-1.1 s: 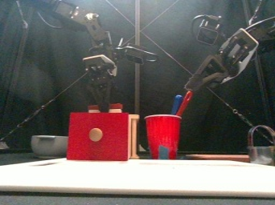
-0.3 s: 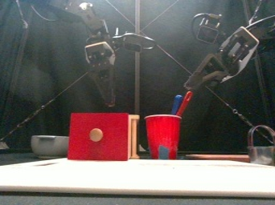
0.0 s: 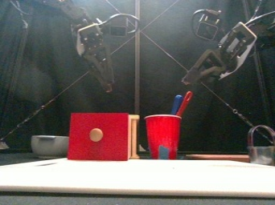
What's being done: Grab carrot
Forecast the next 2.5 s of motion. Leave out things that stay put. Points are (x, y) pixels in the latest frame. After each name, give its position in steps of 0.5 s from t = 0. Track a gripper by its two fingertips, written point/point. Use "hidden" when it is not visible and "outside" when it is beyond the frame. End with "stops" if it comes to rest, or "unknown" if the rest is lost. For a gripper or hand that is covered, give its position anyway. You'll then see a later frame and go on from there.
left gripper: (109, 90)/(108, 92) (95, 65)/(97, 80) (90, 59)/(93, 78) (89, 65)/(92, 81) (91, 63)/(94, 79) (91, 66)/(94, 80)
right gripper: (183, 81)/(186, 83) (180, 61)/(183, 64) (180, 61)/(183, 64) (183, 63)/(186, 66) (193, 59)/(197, 61) outside

